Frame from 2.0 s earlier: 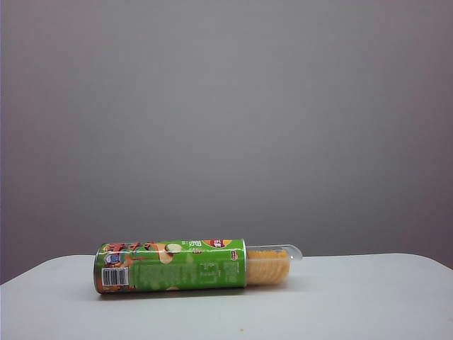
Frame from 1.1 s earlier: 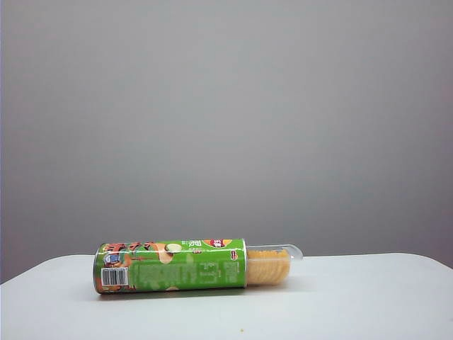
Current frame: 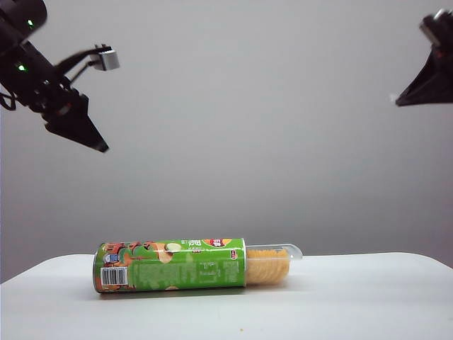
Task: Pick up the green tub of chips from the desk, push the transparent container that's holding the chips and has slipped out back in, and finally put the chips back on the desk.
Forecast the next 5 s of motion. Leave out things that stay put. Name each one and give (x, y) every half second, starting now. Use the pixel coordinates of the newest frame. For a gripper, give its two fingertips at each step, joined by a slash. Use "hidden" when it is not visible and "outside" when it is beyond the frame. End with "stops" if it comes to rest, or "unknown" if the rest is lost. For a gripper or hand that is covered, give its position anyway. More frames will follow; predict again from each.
green chips tub: (170, 266) (170, 266) (170, 266) (169, 265) (177, 260) (197, 223) (206, 214) (221, 210) (245, 205) (257, 199) (240, 206)
transparent container holding chips: (231, 267) (231, 267) (231, 267) (231, 267) (235, 260) (255, 223) (265, 212) (284, 204) hidden hidden hidden
robot's left gripper: (98, 141)/(104, 149) (124, 203)/(127, 218) (130, 237)/(123, 261) (135, 266)/(127, 292) (144, 268)/(139, 284) (165, 226)/(161, 242) (179, 220)/(176, 235) (191, 218)/(189, 232) (208, 216)/(208, 229) (229, 210)/(230, 225) (193, 219)/(193, 234)
robot's right gripper: (396, 100)/(397, 101) (380, 151)/(380, 152) (378, 169)/(379, 170) (372, 184)/(373, 185) (367, 189)/(368, 189) (358, 173)/(365, 186) (352, 162)/(357, 178) (337, 181)/(338, 184) (321, 182)/(321, 183) (305, 181)/(306, 183) (324, 157)/(331, 172)

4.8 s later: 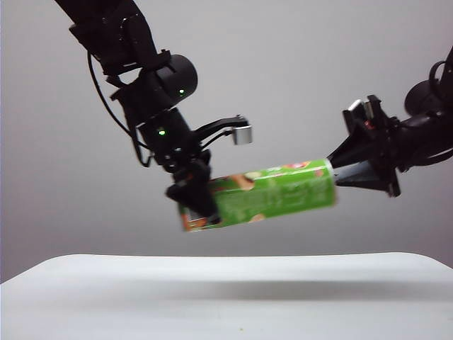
green chips tub: (258, 195) (206, 228) (193, 256) (193, 264) stops
robot's left gripper: (219, 207)/(220, 222) (169, 228)/(167, 243) (159, 272)/(152, 294) (148, 243)/(146, 267) (93, 177)/(98, 197) (19, 94)/(49, 117) outside/(17, 88) outside outside outside outside
robot's right gripper: (314, 169)/(320, 183) (330, 163)/(338, 180) (331, 165)/(339, 182) (331, 164)/(340, 183) (366, 179)/(367, 180) (378, 108)/(379, 109) (410, 89)/(410, 89) outside outside outside outside

